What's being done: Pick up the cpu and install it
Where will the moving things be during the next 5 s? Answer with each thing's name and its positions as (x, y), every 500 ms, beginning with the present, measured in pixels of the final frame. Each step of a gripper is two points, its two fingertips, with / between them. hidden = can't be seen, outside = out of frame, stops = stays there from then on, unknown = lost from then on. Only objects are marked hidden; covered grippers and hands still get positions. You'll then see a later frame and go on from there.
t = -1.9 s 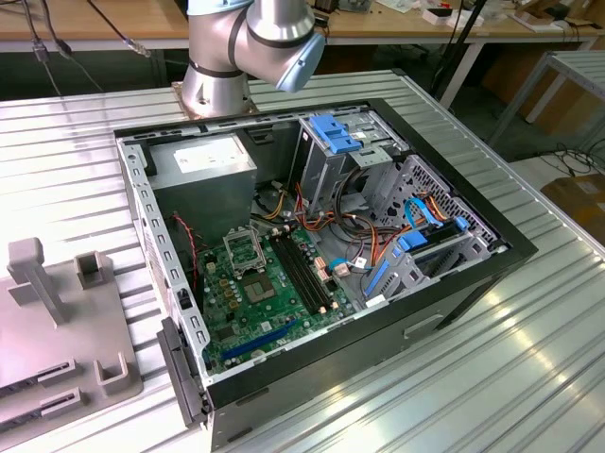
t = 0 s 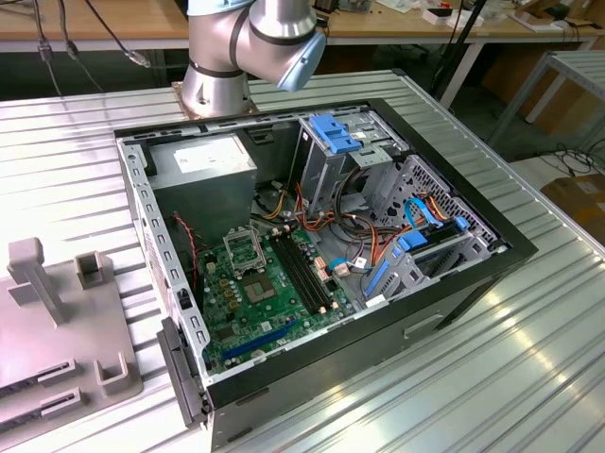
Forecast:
square silver CPU chip: hidden hidden hidden hidden hidden hidden hidden hidden (22, 218) (31, 216) (43, 214)
gripper: outside outside outside outside outside outside outside (6, 223)/outside (49, 214)/outside (60, 212)/(8, 222) (72, 210)/(20, 220)

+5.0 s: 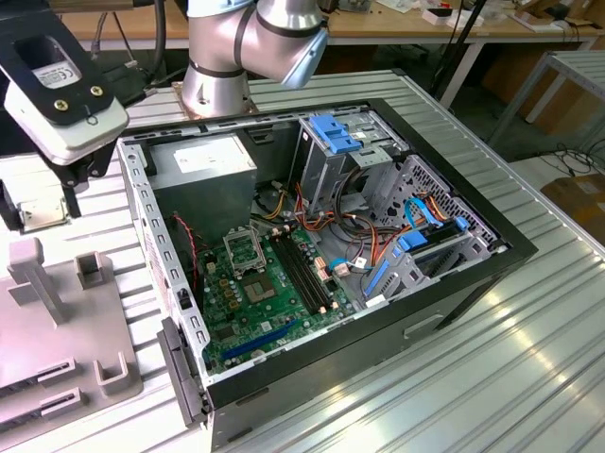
square silver CPU chip: (43, 214) (55, 211) (65, 209) (75, 207) (84, 206) (94, 204) (102, 203) (108, 202) (113, 201) (118, 204) (129, 203)
gripper: (72, 210)/(20, 220) (82, 208)/(31, 217) (96, 205)/(47, 214) (105, 203)/(57, 212) (113, 202)/(65, 211) (120, 200)/(73, 209) (124, 200)/(78, 209) (131, 199)/(85, 207) (137, 198)/(92, 207) (139, 202)/(94, 210) (151, 200)/(108, 209)

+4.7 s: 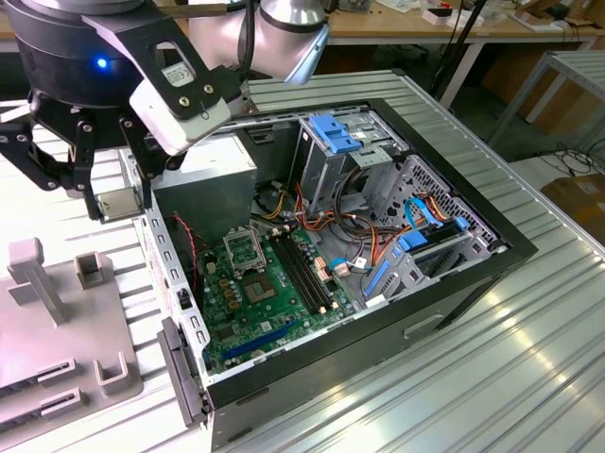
square silver CPU chip: (120, 205) (135, 201) (156, 197) (176, 193) (199, 189) (221, 184) (243, 180) (264, 176) (281, 173) (299, 170) (307, 168)
gripper: (142, 202)/(97, 210) (159, 199)/(116, 207) (179, 194)/(138, 202) (199, 190)/(160, 198) (218, 187)/(181, 194) (238, 183)/(202, 190) (258, 179)/(224, 185) (280, 174)/(249, 180) (302, 170)/(272, 176) (315, 167)/(286, 173) (319, 166)/(290, 172)

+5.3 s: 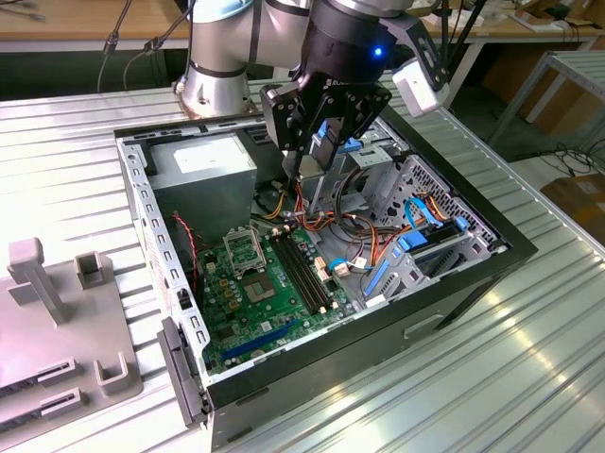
square silver CPU chip: (308, 168) (309, 169) (309, 169) (309, 170) (309, 170) (309, 170) (309, 170) (308, 172) (306, 174) (305, 176) (305, 180)
gripper: (320, 166)/(292, 172) (320, 167)/(292, 172) (320, 167)/(292, 173) (321, 168)/(293, 173) (321, 168)/(293, 174) (321, 168)/(293, 174) (321, 168)/(293, 174) (317, 170)/(289, 176) (316, 172)/(288, 178) (317, 176)/(288, 182) (316, 179)/(288, 185)

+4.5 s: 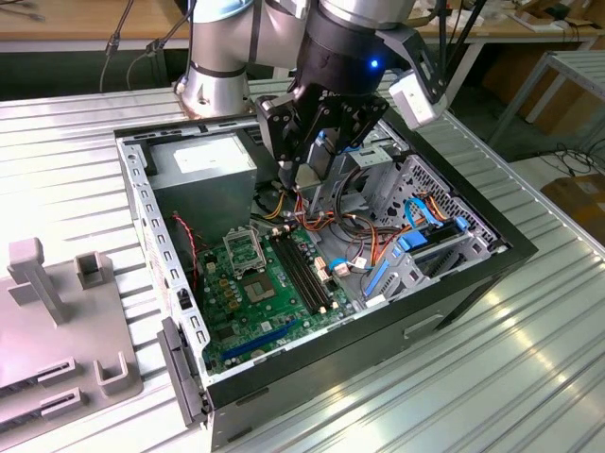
square silver CPU chip: (305, 176) (305, 180) (304, 181) (303, 182) (302, 183) (300, 185) (299, 186) stops
gripper: (317, 176)/(288, 182) (316, 179)/(288, 185) (316, 180)/(287, 186) (316, 181)/(287, 186) (316, 181)/(287, 187) (313, 183)/(284, 188) (312, 184)/(283, 190) stops

